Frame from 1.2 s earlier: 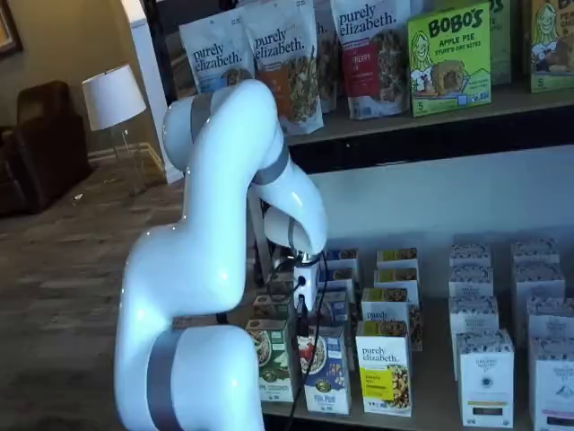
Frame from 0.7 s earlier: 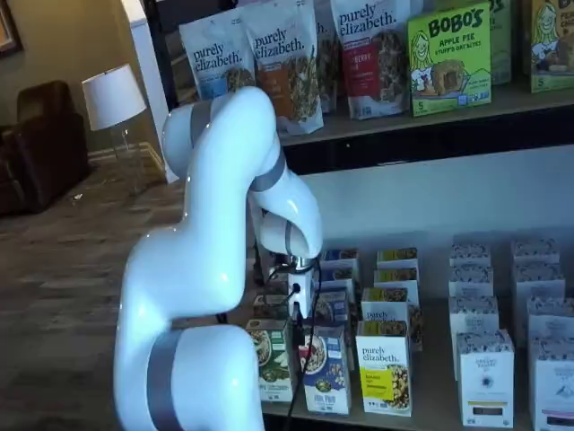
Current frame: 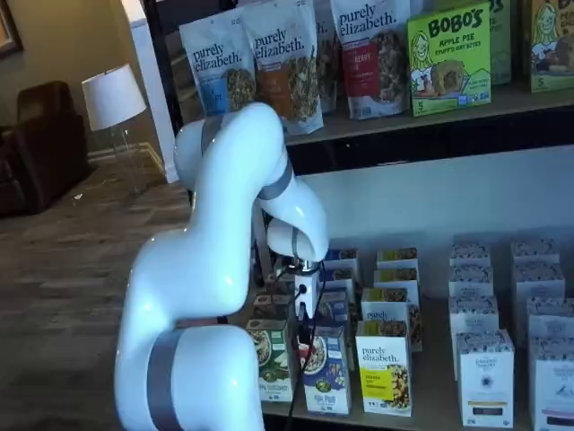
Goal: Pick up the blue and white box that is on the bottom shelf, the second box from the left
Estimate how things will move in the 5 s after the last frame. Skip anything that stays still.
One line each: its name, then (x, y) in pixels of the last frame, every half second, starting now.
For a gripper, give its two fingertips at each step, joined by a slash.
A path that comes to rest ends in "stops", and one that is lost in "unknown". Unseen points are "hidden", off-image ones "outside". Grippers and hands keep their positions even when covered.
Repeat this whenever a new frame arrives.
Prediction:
blue and white cereal box: (325, 370) (325, 370) (325, 370) (325, 370) (325, 370) (324, 371) (323, 372) (323, 372) (323, 373) (321, 375) (318, 380)
gripper: (305, 340)/(312, 315) (310, 339)/(317, 315) (313, 342)/(319, 319) (314, 349)/(320, 326) (314, 354)/(321, 329) (317, 354)/(322, 333) (316, 356)/(321, 335) (315, 358)/(320, 338) (315, 356)/(319, 341) (313, 357)/(317, 342) (311, 357)/(314, 344)

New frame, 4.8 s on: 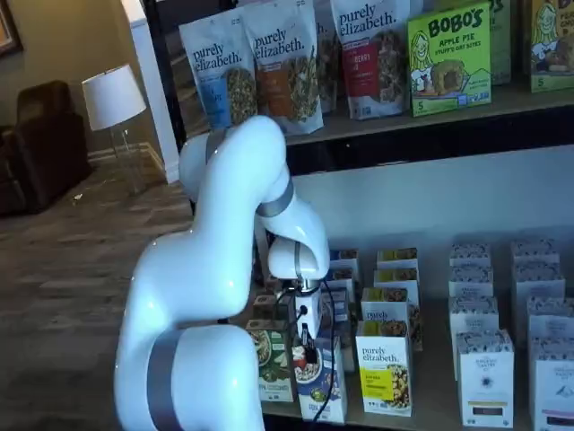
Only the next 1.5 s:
blue and white cereal box: (319, 379) (314, 380) (304, 379) (295, 379)
gripper: (312, 357)/(316, 343) (307, 359)/(310, 344) (296, 360)/(300, 345) (280, 355)/(285, 339)

